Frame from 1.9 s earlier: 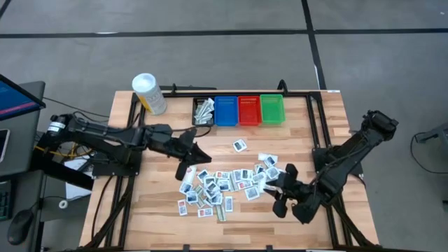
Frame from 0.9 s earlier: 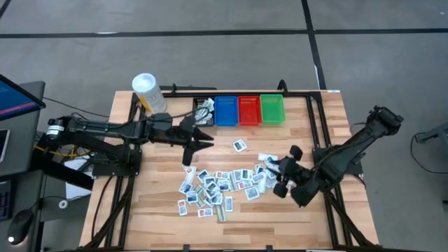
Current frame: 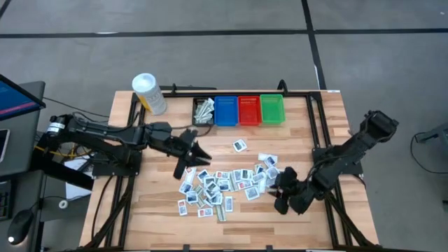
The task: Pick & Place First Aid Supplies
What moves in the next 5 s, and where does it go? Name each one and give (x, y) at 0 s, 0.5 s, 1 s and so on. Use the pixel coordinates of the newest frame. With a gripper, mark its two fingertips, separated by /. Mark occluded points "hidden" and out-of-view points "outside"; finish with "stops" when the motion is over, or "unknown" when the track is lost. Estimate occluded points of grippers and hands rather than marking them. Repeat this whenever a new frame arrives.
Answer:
wrapped adhesive bandage: (262, 185) (262, 185) (261, 176) (261, 172) (260, 170) (260, 170) (260, 170) hidden (232, 159) (223, 155) (221, 157)
blue and white wipe packet: (252, 193) (252, 193) (251, 186) (251, 183) stops
robot's left gripper: (211, 159)/(210, 163) (209, 163)/(208, 168) (211, 159)/(210, 164) (211, 157)/(211, 162) (212, 157)/(211, 162) (211, 157)/(211, 162) (211, 157)/(211, 162) (211, 157)/(211, 162) (211, 159)/(210, 164) (219, 154)/(218, 161) (225, 154)/(224, 163)
robot's right gripper: (268, 193)/(270, 188) (269, 195)/(271, 191) (260, 185)/(263, 181) (259, 181)/(260, 176) (262, 182)/(261, 174) (259, 178)/(257, 169) (259, 175)/(258, 171) (252, 172)/(252, 172) (231, 154)/(231, 154) (226, 154)/(226, 154) (224, 155)/(224, 155)

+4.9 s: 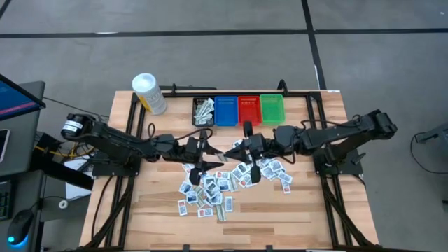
wrapped adhesive bandage: (221, 157) (222, 156) (223, 149) (211, 103) (206, 94) (207, 104) (207, 106) stops
robot's left gripper: (225, 154)/(224, 163) (225, 156)/(224, 160) (225, 152)/(225, 152) (213, 108)/(213, 108) (207, 101)/(207, 101) (208, 112)/(208, 112) (207, 113)/(208, 112) (206, 113)/(209, 112) (204, 115)/(207, 113) (203, 120)/(206, 118) (209, 101)/(210, 101)
robot's right gripper: (224, 155)/(224, 155) (224, 155)/(224, 155) (225, 153)/(225, 146) (238, 142)/(241, 130) (243, 137)/(246, 126) (243, 143)/(246, 132) stops

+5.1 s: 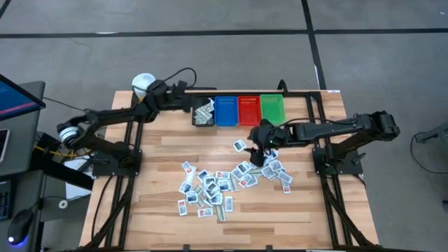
robot's left gripper: (210, 102)/(210, 103) (204, 134)/(200, 139) (196, 164)/(190, 170) (198, 171)/(193, 177) (207, 148)/(206, 154) stops
robot's right gripper: (244, 150)/(247, 139) (252, 178)/(258, 169) (248, 186)/(252, 176) (265, 173)/(273, 168) (253, 175)/(257, 164) (256, 182)/(258, 171) (258, 180)/(258, 169) (256, 175)/(256, 165) (255, 175)/(255, 169) stops

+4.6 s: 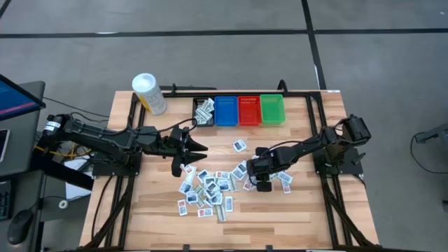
wrapped adhesive bandage: hidden hidden hidden hidden (214, 169) (213, 170) (211, 167) (211, 166) (210, 165) (211, 162) (213, 149)
robot's left gripper: (208, 149)/(207, 155) (208, 149)/(207, 155) (208, 149)/(207, 155) (207, 153)/(206, 159) (205, 157)/(202, 166) (210, 160)/(207, 168) (211, 161)/(207, 169) (213, 162)/(210, 169) (211, 166)/(211, 166) (212, 165)/(212, 165) (213, 161)/(213, 161)
robot's right gripper: (256, 176)/(256, 171) (254, 174)/(254, 173) (249, 174)/(249, 174) (223, 176)/(223, 176) (216, 172)/(216, 171) (214, 172)/(214, 172) (213, 170)/(213, 170) (213, 170)/(213, 170) (213, 169)/(213, 169) (215, 173)/(213, 167) (218, 171)/(217, 159)

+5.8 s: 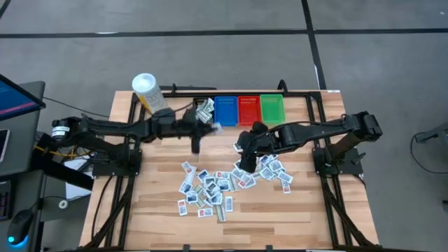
wrapped adhesive bandage: (217, 127) (211, 117) (206, 106) stops
robot's left gripper: (217, 127)/(217, 127) (197, 92)/(197, 92) (201, 99)/(202, 100) (203, 109)/(206, 113) (209, 115)/(211, 119) (206, 128)/(206, 133) (207, 130)/(207, 135) (207, 130)/(207, 136) (207, 130)/(207, 136) (207, 133)/(207, 139) (207, 135)/(207, 140)
robot's right gripper: (239, 153)/(243, 142) (244, 149)/(249, 139) (242, 143)/(247, 134) (243, 144)/(247, 135) (241, 151)/(245, 141) (237, 170)/(242, 161) (252, 182)/(254, 175) (253, 182)/(254, 176) (255, 181)/(255, 174) stops

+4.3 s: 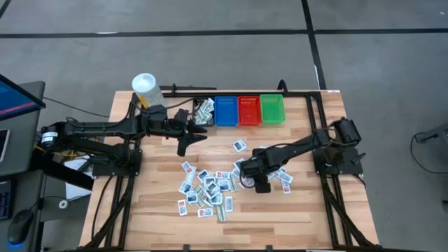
blue and white wipe packet: (249, 181) (248, 180) (246, 178) (246, 178) (246, 178) (246, 178) (247, 178) hidden hidden hidden (248, 172)
robot's left gripper: (207, 132)/(207, 137) (207, 135)/(207, 140) (207, 135)/(207, 140) (207, 135)/(207, 140) (207, 135)/(207, 140) (207, 135)/(207, 140) (207, 135)/(207, 140) (207, 135)/(207, 140) (207, 137)/(207, 142) (210, 138)/(211, 140) (215, 137)/(216, 139)
robot's right gripper: (257, 178)/(256, 171) (257, 179)/(256, 173) (254, 176)/(253, 174) (254, 173)/(254, 173) (254, 176)/(254, 172) (254, 178)/(254, 174) (257, 176)/(257, 176) (262, 168)/(262, 168) (246, 156)/(246, 156) (229, 135)/(229, 135) (227, 133)/(227, 133)

